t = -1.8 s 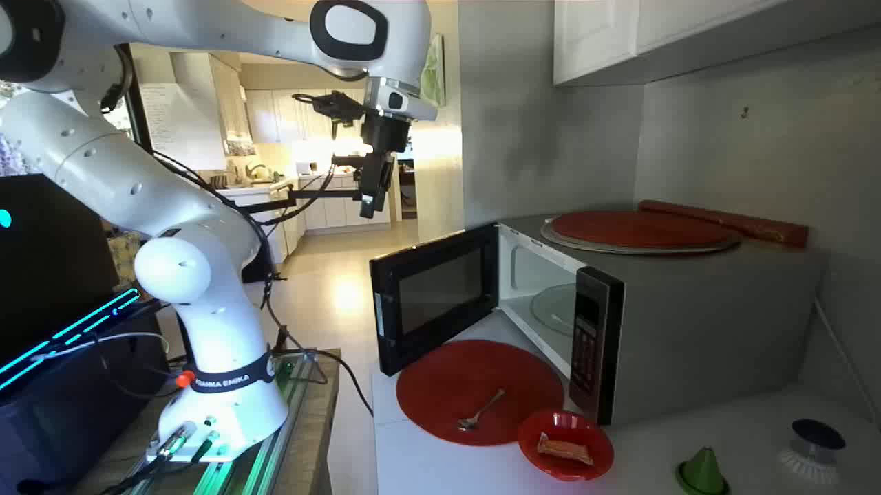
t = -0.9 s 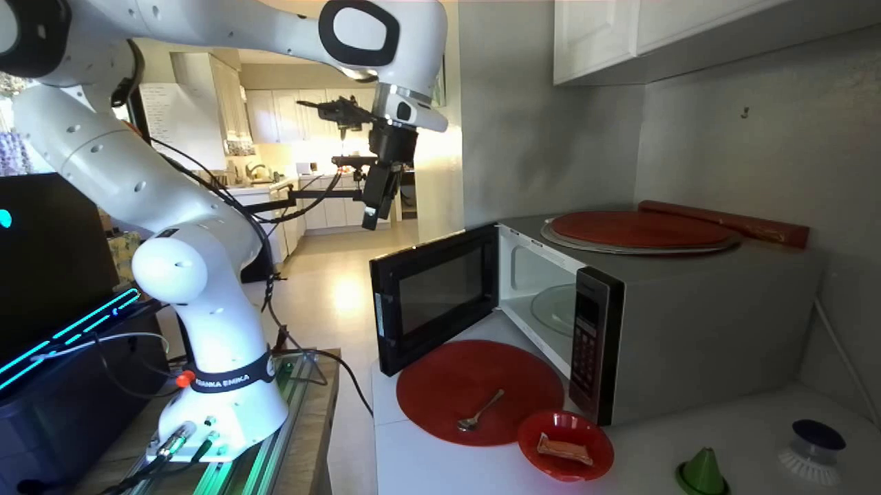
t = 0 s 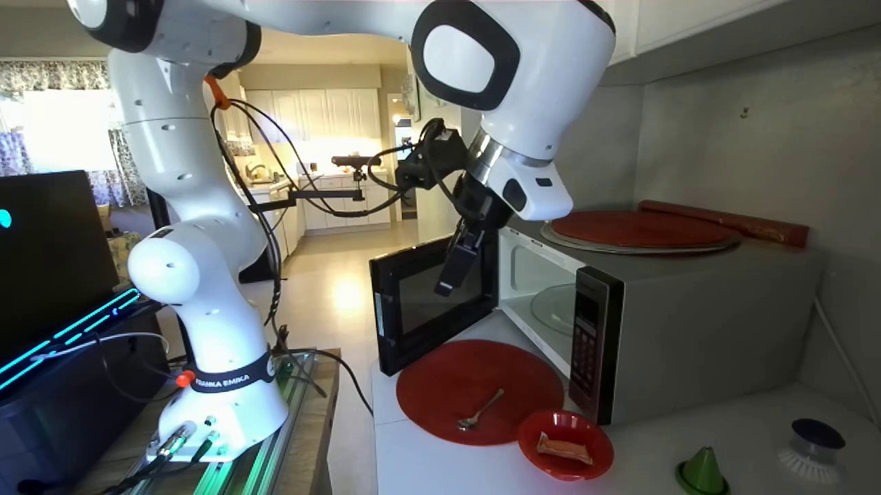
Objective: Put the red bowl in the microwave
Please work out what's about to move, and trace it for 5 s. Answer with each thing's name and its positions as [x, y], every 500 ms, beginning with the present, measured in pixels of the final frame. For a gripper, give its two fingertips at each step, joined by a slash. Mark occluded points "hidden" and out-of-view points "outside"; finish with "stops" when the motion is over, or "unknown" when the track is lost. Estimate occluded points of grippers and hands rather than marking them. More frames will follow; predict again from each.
gripper: [440, 294]/[454, 258] [461, 312]/[475, 277] [529, 377]/[544, 333] [574, 433]/[589, 379] [608, 437]/[613, 379] [591, 403]/[590, 339] [587, 408]/[586, 344] [573, 432]/[576, 368] [574, 464]/[577, 399] [597, 480]/[598, 416] [595, 483]/[595, 420]

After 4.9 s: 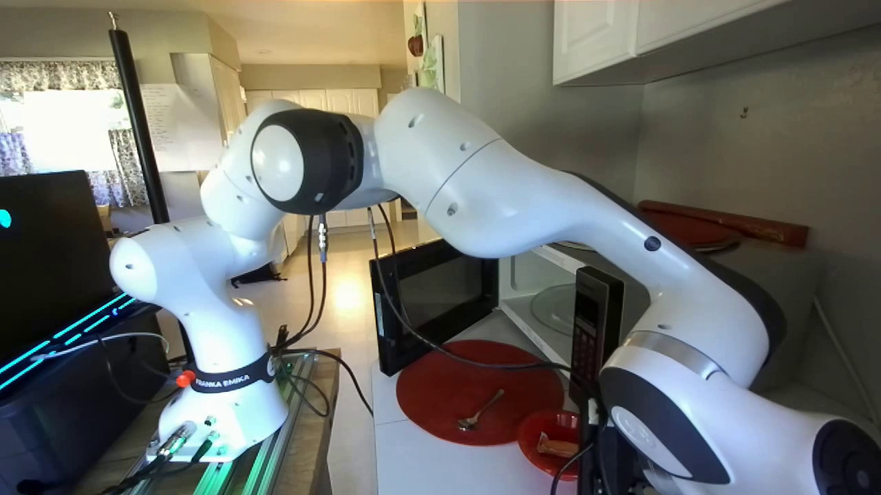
red bowl: [566, 445] [566, 445] [559, 439] [552, 432] [541, 421] [519, 375] [501, 325] [502, 309] [508, 307] [514, 304] [531, 306]
gripper: [595, 482]/[595, 418] [588, 491]/[588, 428] [577, 476]/[578, 439] [570, 456]/[570, 451] [555, 439]/[555, 436] [536, 389]/[536, 386] [517, 334]/[517, 332] [517, 325]/[518, 323] [517, 328]/[518, 325] [518, 328]/[518, 325] [525, 326]/[526, 323]

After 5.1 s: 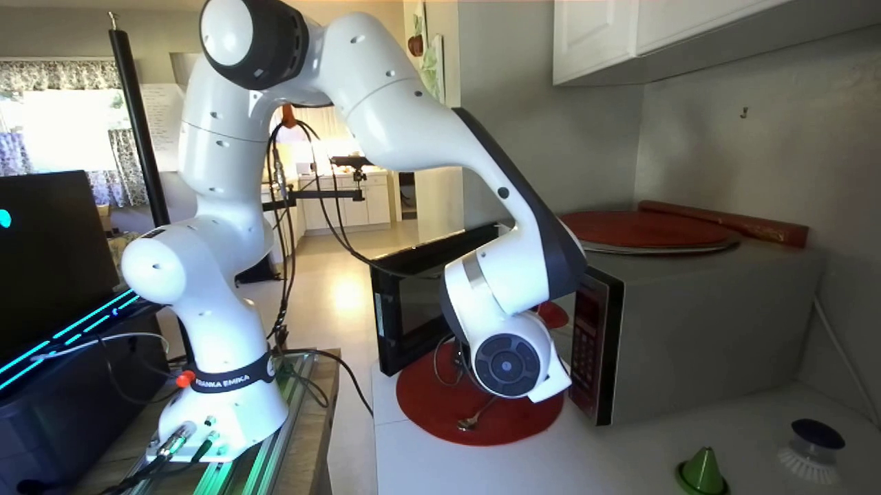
red bowl: [535, 307] [538, 297] [549, 290] [553, 291] [557, 293] [560, 305] stops
gripper: [525, 326]/[526, 323] [525, 309]/[526, 307] [540, 298]/[540, 296] [539, 299]/[539, 297] [542, 301]/[542, 299] [551, 315]/[551, 313] [550, 320]/[552, 313] [544, 314]/[548, 289] [514, 311]/[522, 275] [466, 348]/[478, 307] [439, 370]/[448, 322]

